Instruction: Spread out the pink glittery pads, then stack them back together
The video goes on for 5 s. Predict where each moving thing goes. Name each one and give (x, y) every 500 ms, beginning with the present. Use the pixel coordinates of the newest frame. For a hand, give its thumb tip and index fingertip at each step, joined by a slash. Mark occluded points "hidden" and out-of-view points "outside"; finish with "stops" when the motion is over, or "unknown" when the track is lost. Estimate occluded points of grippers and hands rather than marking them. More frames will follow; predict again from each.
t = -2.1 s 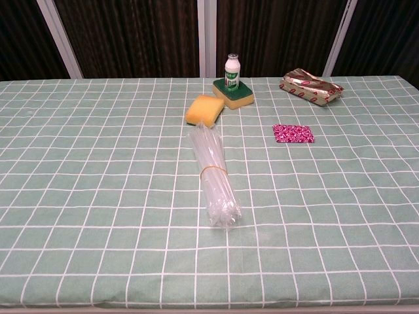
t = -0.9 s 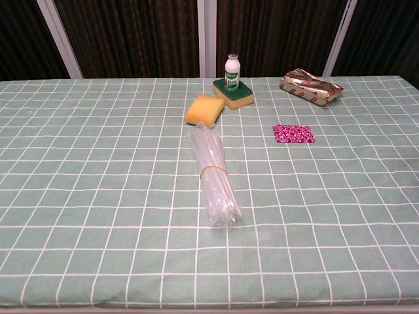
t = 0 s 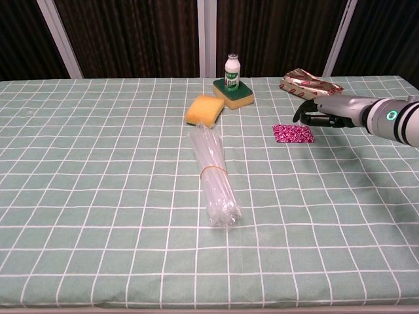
pink glittery pad: (293, 133) (294, 134) (298, 143) (304, 154) (304, 154) (304, 156) (307, 165) (308, 169) (311, 177) (313, 184) (314, 186)
pink glittery pad: (293, 133) (294, 134) (295, 136) (296, 139) (296, 139) (297, 144) (301, 154) (303, 158) stops
five-fingered robot hand: (301, 116)/(294, 121) (294, 124)/(289, 128) (298, 136)/(291, 139) (309, 139)/(300, 142) (304, 128)/(299, 132) (295, 137)/(291, 140) (301, 146)/(295, 147) (307, 153)/(299, 154) (313, 170)/(303, 169) (323, 175)/(309, 173) (318, 171)/(306, 170)

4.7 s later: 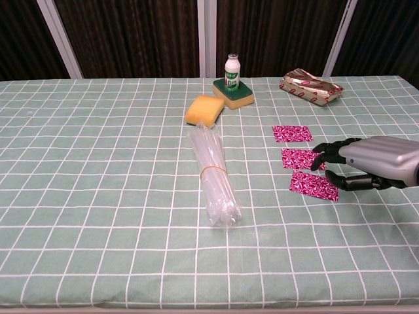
pink glittery pad: (293, 133) (293, 133) (293, 133) (293, 133) (293, 133) (293, 133) (293, 133) (294, 132) (298, 128) (312, 133) (329, 171)
five-fingered robot hand: (327, 172)/(312, 169) (312, 171)/(302, 171) (312, 173)/(301, 173) (304, 148)/(294, 135) (296, 138)/(288, 115) (292, 143)/(285, 120) (291, 143)/(286, 121) (293, 143)/(288, 123) (299, 140)/(291, 120) (315, 146)/(304, 122) (329, 184)/(324, 158)

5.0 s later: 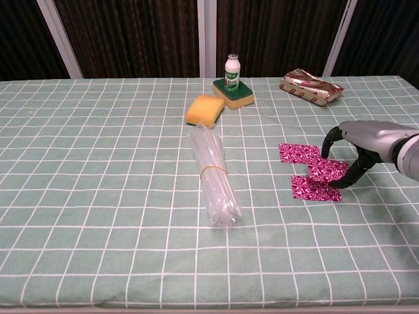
pink glittery pad: (300, 153) (300, 153) (300, 153) (300, 153) (301, 153) (301, 152) (303, 148) (309, 155) (306, 172) (304, 180) (309, 182)
pink glittery pad: (329, 171) (316, 183) (311, 187) stops
five-fingered robot hand: (329, 184)/(324, 158) (314, 194)/(311, 169) (308, 180)/(307, 156) (298, 165)/(298, 143) (291, 163)/(292, 142) (291, 162)/(293, 143) (295, 157)/(296, 140) (301, 162)/(302, 146) (298, 180)/(299, 163) (296, 190)/(297, 171) (301, 192)/(301, 173)

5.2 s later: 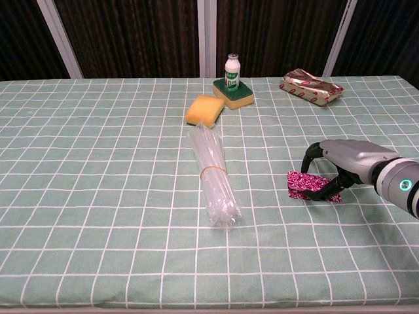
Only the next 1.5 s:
five-fingered robot hand: (303, 192)/(304, 173) (307, 194)/(304, 170) (355, 139)/(366, 95) outside

